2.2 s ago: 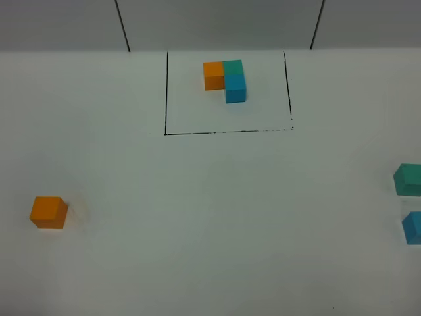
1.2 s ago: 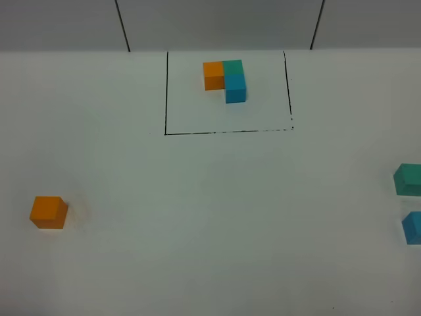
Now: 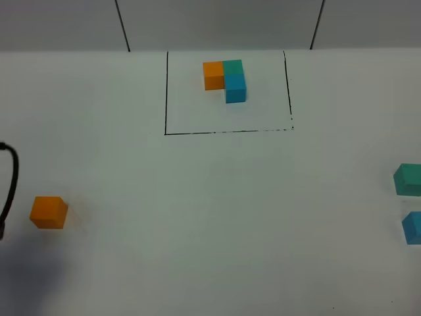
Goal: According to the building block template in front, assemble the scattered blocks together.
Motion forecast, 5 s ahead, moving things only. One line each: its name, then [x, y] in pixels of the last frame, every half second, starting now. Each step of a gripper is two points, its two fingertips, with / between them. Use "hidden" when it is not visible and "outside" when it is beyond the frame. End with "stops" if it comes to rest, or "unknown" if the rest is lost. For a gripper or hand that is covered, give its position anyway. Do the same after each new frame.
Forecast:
orange block: [49, 213] [49, 213] [49, 213] [50, 211] [81, 174] [126, 149] [164, 151] [202, 153] [221, 152] stops
left gripper: outside [52, 221]/[2, 219] [71, 223]/[14, 220] [67, 223]/[28, 221] [89, 187]/[71, 175] [129, 165]/[120, 145] [163, 168]/[158, 145] [196, 170]/[197, 145] [215, 172]/[215, 144] [217, 174]/[215, 143] [217, 177]/[212, 134]

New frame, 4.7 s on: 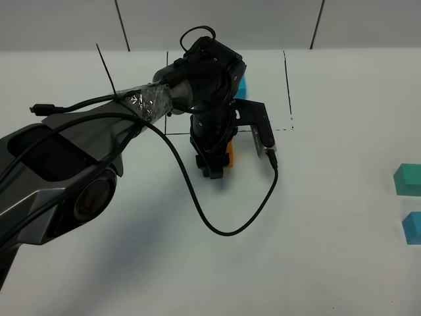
left gripper: [217, 174]/[215, 142] [210, 172]/[203, 125] [160, 123]/[135, 81] [91, 110]/[58, 80] [29, 140]/[0, 126] outside outside outside outside outside outside

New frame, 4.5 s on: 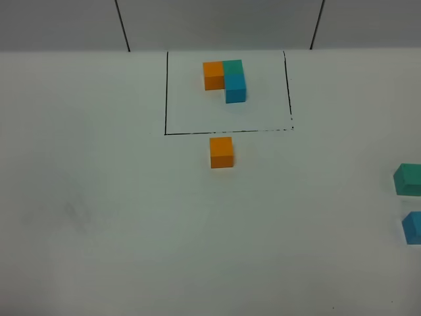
green block: [410, 180] [410, 180] [410, 180] [410, 180] [410, 180] [410, 180] [410, 180] [407, 179] [351, 145] [297, 147] [260, 149]
right gripper: outside outside outside outside outside [385, 177]/[420, 171] [379, 180]/[420, 174] [394, 189]/[420, 180] [347, 167]/[361, 144] [306, 166]/[308, 141] [276, 166]/[271, 140]

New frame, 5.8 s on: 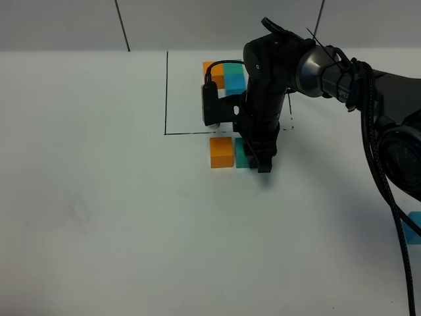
blue block: [417, 228] [417, 228] [417, 228] [417, 228] [417, 228] [417, 228] [417, 228] [417, 228] [417, 228] [374, 217] [309, 199]
right gripper: [263, 169]/[258, 144] [259, 169]/[256, 144] [259, 170]/[255, 144] [255, 173]/[255, 141] [288, 154]/[305, 118] [351, 115]/[396, 82] [394, 186]/[414, 175] [404, 230]/[420, 230] [402, 236]/[420, 236] [362, 224]/[387, 226] [295, 207]/[326, 207]

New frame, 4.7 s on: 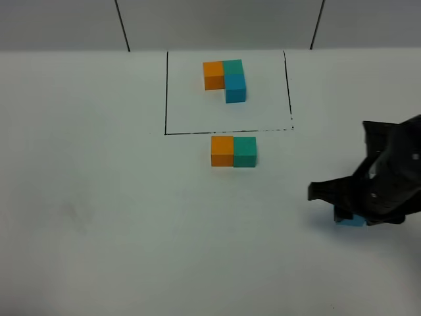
blue block: [349, 211] [278, 190] [247, 181] [240, 180] [238, 178] [240, 175] [243, 173] [244, 172] stops
right gripper: [337, 217]/[367, 220] [262, 198]/[294, 198] [232, 190]/[262, 189] [225, 189]/[255, 189] [224, 187]/[253, 187] [226, 185]/[256, 185] [228, 182]/[258, 182] stops

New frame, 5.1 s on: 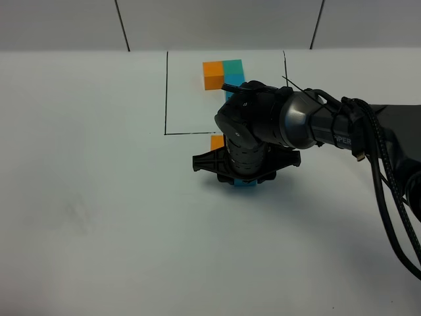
right gripper: [231, 181]/[260, 180] [224, 187]/[272, 182] [235, 174]/[302, 164] [346, 147]/[402, 151] [406, 150]/[420, 154] [420, 180]/[420, 184] outside outside outside outside outside

